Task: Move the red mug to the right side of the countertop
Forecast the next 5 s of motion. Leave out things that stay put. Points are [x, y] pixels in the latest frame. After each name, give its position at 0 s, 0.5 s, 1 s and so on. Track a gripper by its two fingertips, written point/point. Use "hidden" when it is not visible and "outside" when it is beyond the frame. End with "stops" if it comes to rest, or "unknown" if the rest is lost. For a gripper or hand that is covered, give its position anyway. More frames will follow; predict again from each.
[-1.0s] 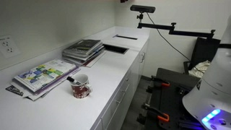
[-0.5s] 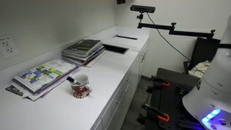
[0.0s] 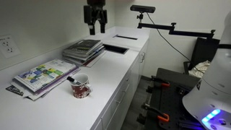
red patterned mug: [80, 86] [80, 86] [80, 86] [80, 86] [80, 86] [80, 84] [84, 79] [102, 71] [108, 70] stops
black-capped marker: [77, 83] [77, 83] [77, 83] [77, 83] [77, 83] [77, 80] [83, 75] [101, 68] [107, 66] [108, 65] [109, 65]
gripper: [102, 34]/[93, 35] [96, 59]/[87, 64] [96, 60]/[86, 64] [93, 72]/[83, 77] [88, 77]/[80, 82] [84, 82]/[83, 83] [91, 75]/[90, 75] [109, 68]/[108, 68] [115, 68]/[113, 68] [116, 68]/[114, 68] [117, 66]/[109, 66]

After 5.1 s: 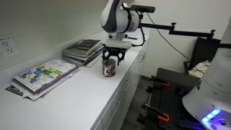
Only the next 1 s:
gripper: [118, 65]/[108, 64] [121, 59]/[108, 60] [120, 54]/[106, 54]

